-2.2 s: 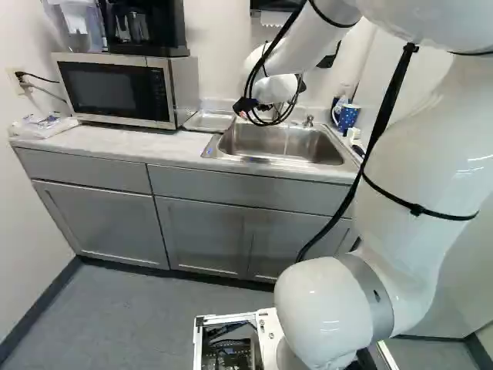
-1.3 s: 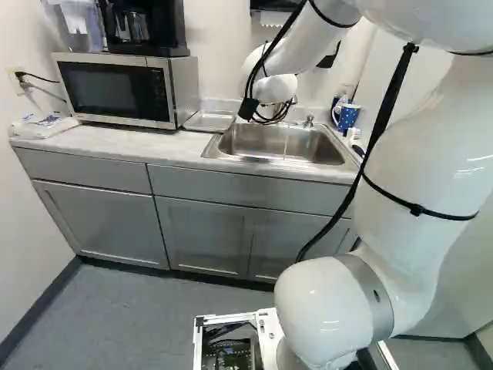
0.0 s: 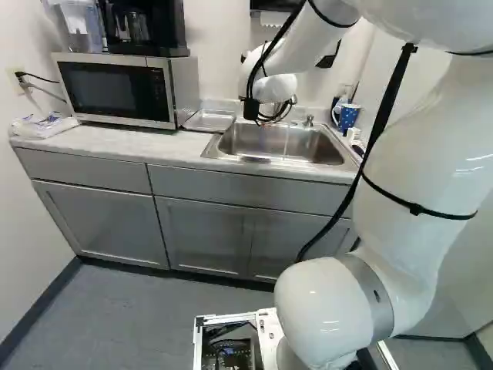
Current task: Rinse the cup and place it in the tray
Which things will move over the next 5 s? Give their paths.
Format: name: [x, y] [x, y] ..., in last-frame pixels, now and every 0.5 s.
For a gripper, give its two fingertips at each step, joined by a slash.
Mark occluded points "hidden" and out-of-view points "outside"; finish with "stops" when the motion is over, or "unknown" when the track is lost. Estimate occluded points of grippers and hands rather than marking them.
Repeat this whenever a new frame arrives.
dark blue cup: [252, 102] [242, 99] [231, 97] [222, 96] [215, 100] [213, 104] [213, 106] stops
black robot gripper: [241, 99]/[263, 101] [231, 97]/[253, 99] [222, 95]/[243, 97] [212, 95]/[233, 97] [206, 100]/[227, 100] [203, 103]/[226, 104] [200, 101]/[230, 103] [197, 100]/[233, 103] [197, 92]/[234, 96] [197, 86]/[236, 90] [202, 78]/[241, 84]

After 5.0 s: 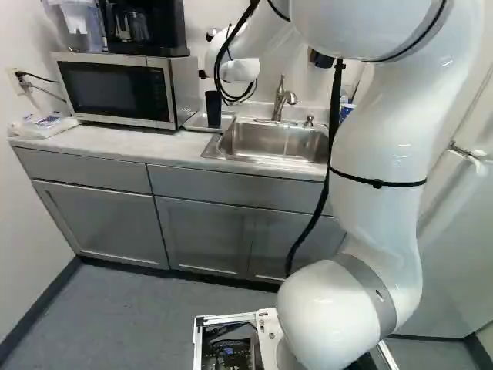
black robot gripper: [202, 78]/[241, 84] [213, 69]/[253, 76] [224, 62]/[264, 71] [235, 59]/[273, 72] [243, 57]/[275, 77] [250, 54]/[278, 76] [253, 54]/[280, 76] [255, 54]/[281, 77] [256, 60]/[282, 81] [257, 64]/[282, 84] [257, 64]/[281, 84]

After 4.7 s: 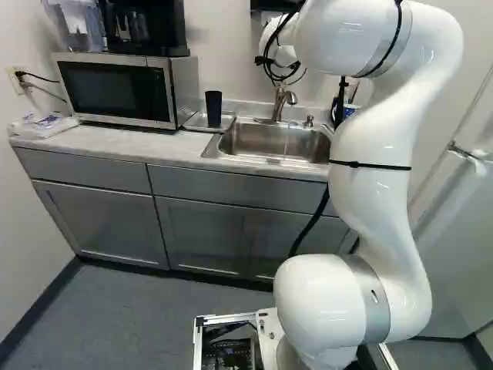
black robot gripper: [257, 64]/[282, 84] [257, 65]/[281, 85] [256, 67]/[280, 86] [254, 68]/[280, 88] [254, 70]/[280, 88] [253, 71]/[280, 89] [252, 72]/[279, 89] [252, 71]/[278, 89] [248, 69]/[276, 88] [244, 70]/[274, 88] [242, 76]/[276, 92]

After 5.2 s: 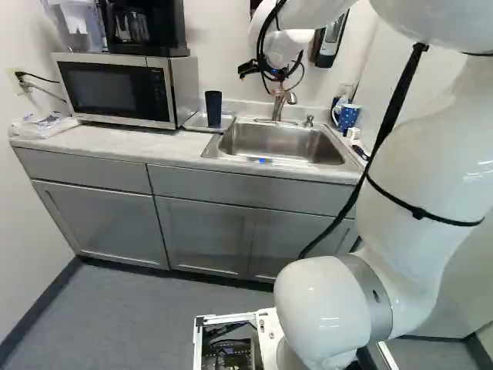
dark blue cup: [213, 109] [213, 109] [213, 109] [213, 109] [214, 109] [216, 108] [221, 106] [223, 104] [224, 102] [220, 101] [214, 100]
metal faucet handle: [281, 84] [281, 84] [281, 84] [281, 84] [281, 84] [283, 84] [285, 83] [282, 82] [280, 82] [274, 81] [267, 81]
black robot gripper: [241, 79]/[277, 93] [245, 92]/[285, 98] [255, 105]/[294, 108] [263, 112]/[300, 116] stops

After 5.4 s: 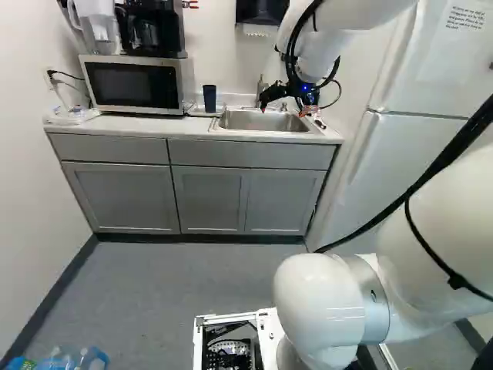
black robot gripper: [263, 112]/[300, 116] [263, 112]/[300, 116] [263, 112]/[300, 116] [263, 113]/[300, 117] [262, 117]/[299, 122] [261, 124]/[298, 132] [259, 134]/[297, 150] [256, 146]/[293, 171] [253, 159]/[293, 189] [251, 167]/[293, 204] [250, 173]/[293, 216]

